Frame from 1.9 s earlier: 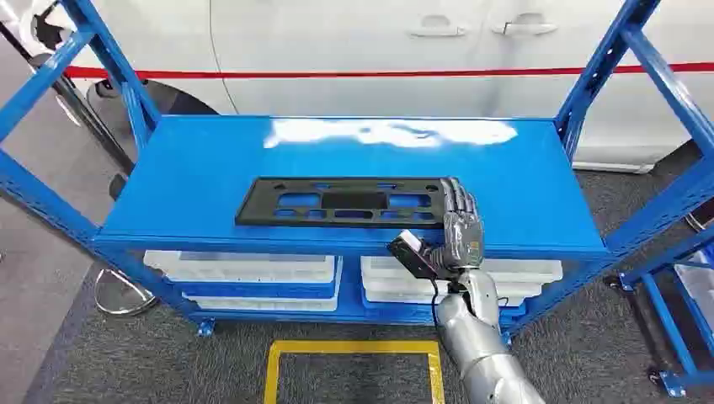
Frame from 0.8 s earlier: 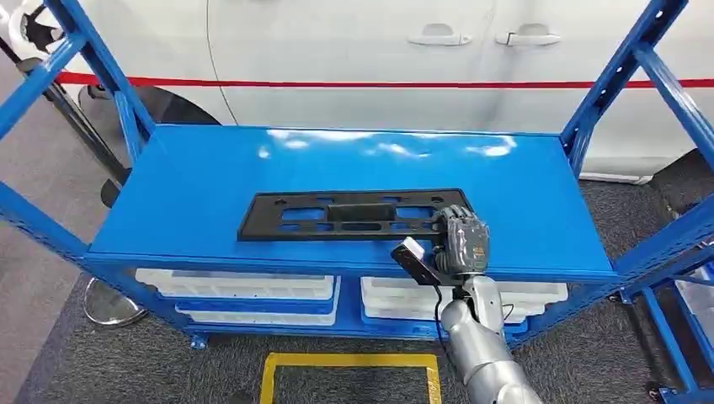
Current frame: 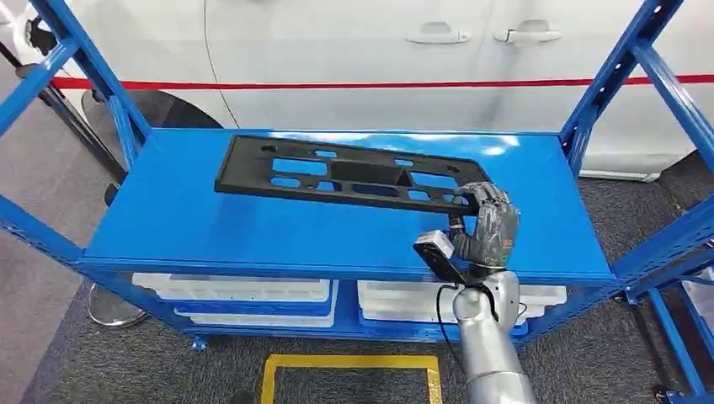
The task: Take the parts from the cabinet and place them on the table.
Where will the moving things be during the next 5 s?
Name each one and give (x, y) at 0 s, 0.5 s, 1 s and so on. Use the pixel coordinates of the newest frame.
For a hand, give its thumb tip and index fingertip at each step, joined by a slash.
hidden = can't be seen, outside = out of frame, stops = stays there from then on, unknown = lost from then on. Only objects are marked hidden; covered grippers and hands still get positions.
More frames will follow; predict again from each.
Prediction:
black license plate holder: (359, 175) (374, 268) (351, 276) (335, 281) (327, 282) (319, 284) stops
right robot hand: (456, 210)/(455, 192) (465, 200)/(465, 181) (435, 196)/(430, 177) (409, 194)/(402, 176) (390, 197)/(382, 181) (371, 199)/(363, 186) (360, 200)/(353, 187) (361, 199)/(354, 187) (361, 200)/(354, 188) (358, 200)/(351, 187) (355, 198)/(348, 185)

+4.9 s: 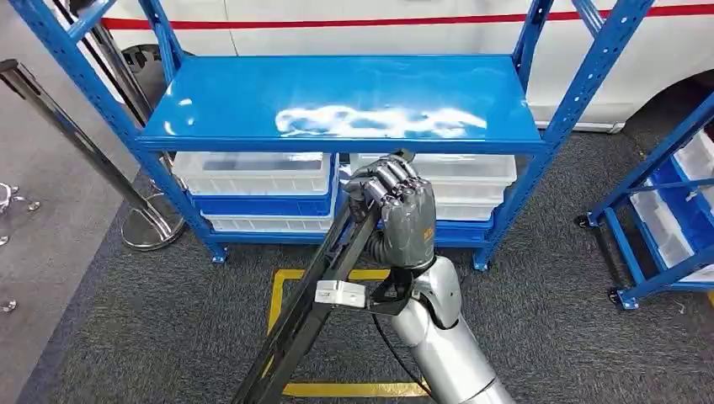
right robot hand: (355, 198)/(348, 185) (355, 198)/(348, 185) (356, 196)/(349, 184) (355, 196)/(348, 184) (354, 196)/(347, 183) (354, 195)/(346, 183) (352, 196)/(344, 183) (348, 194)/(340, 181) stops

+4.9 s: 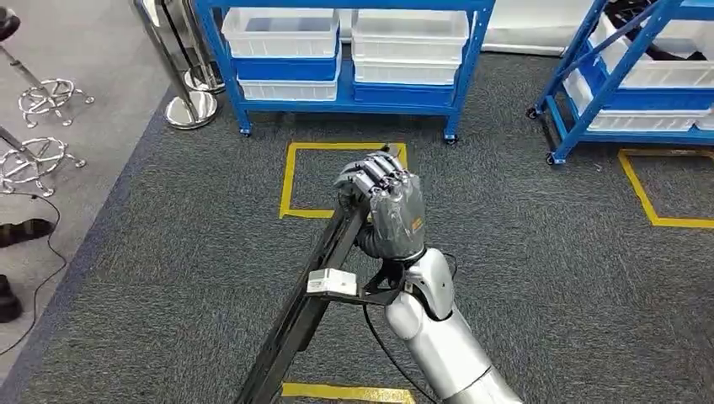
black license plate holder: (317, 281) (312, 286) (308, 292) (303, 297) (298, 297) (293, 297) (294, 296) (296, 293) (306, 289) (311, 287) (305, 286)
right robot hand: (345, 194)/(336, 182) (345, 196)/(336, 185) (345, 198)/(336, 187) (345, 200)/(336, 190) (340, 199)/(331, 188) (337, 198)/(327, 186) (339, 196)/(329, 185) (345, 194)/(336, 182) (354, 190)/(345, 179) (359, 190)/(350, 179) (360, 191)/(350, 180)
standing person's left hand: outside outside outside outside outside (631, 379)/(637, 388) (587, 330)/(583, 343) (532, 316)/(523, 334) (478, 278)/(471, 294) (397, 261)/(392, 276) (335, 244)/(332, 256)

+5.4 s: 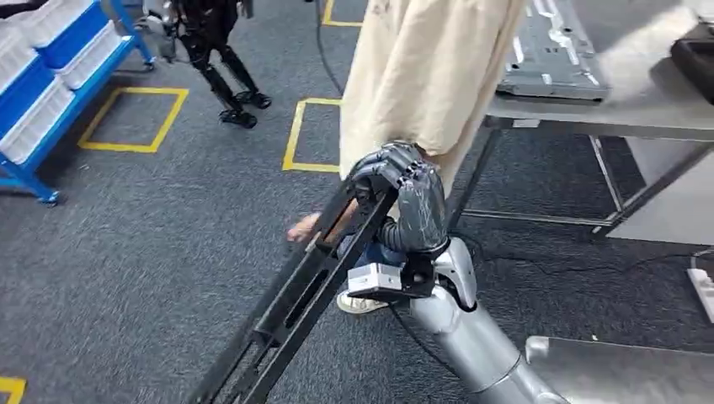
black license plate holder: (298, 286) (304, 290) (314, 292) (320, 289) (332, 288) (347, 281) (367, 275) (385, 270) (410, 253) (434, 246) (457, 245)
right robot hand: (361, 192)/(349, 181) (369, 195)/(361, 182) (379, 189)/(369, 178) (391, 186)/(382, 175) (406, 187)/(398, 175) (415, 189)/(408, 174) (436, 182)/(427, 166) (469, 179)/(460, 161) (507, 174)/(499, 156) (530, 181)/(523, 165) (543, 180)/(541, 166)
standing person's left hand: (291, 229)/(289, 238) (233, 188)/(237, 207) (208, 193)/(218, 209) (173, 218)/(186, 233) (137, 242)/(151, 259) (115, 279)/(132, 295) (33, 334)/(55, 339) outside outside outside outside

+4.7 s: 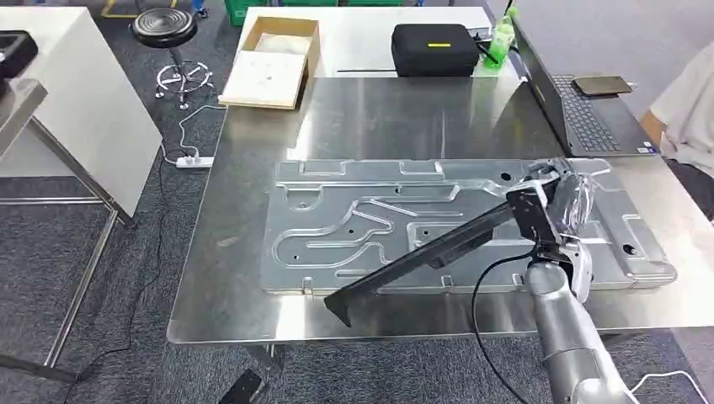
black license plate holder: (442, 246) (467, 244) (487, 237) (492, 216) (519, 222) (547, 229) (582, 203) (618, 178) (591, 190) (549, 211) (534, 222)
right robot hand: (537, 186)/(530, 171) (547, 176)/(549, 163) (556, 166)/(565, 152) (565, 152)/(569, 127) (570, 144)/(568, 123) (576, 136)/(567, 118) (589, 85)/(580, 67) (603, 35)/(594, 16) (589, 53)/(592, 21) (567, 88)/(585, 40) (533, 110)/(563, 48)
seated person's hand: outside outside outside outside outside outside outside outside outside (648, 252)/(640, 275) (653, 220)/(644, 240)

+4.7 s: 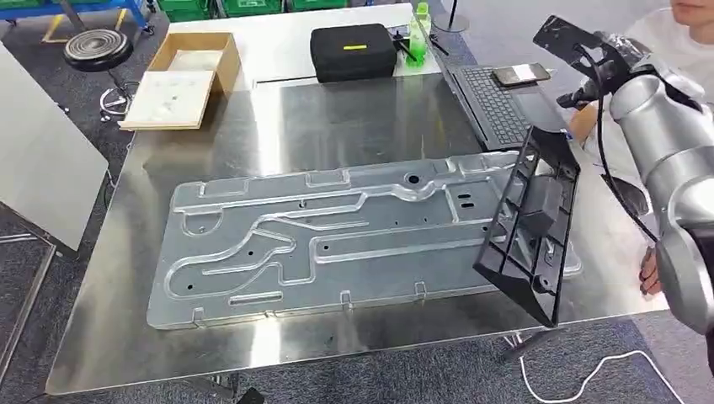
black license plate holder: (532, 220) (535, 224) (538, 227) (558, 236) (599, 257) (653, 308) (672, 333) hidden hidden hidden hidden
right robot hand: (559, 102)/(582, 48) (516, 116)/(550, 48) (472, 130)/(517, 47) (448, 149)/(492, 55) (437, 168)/(475, 69) (430, 181)/(467, 80) (421, 187)/(454, 86) (401, 192)/(428, 88) (380, 195)/(403, 94) (370, 198)/(390, 93) (365, 203)/(385, 97)
seated person's hand: (648, 252)/(640, 275) (656, 198)/(647, 217) (663, 144)/(653, 159) outside outside outside outside outside outside outside outside

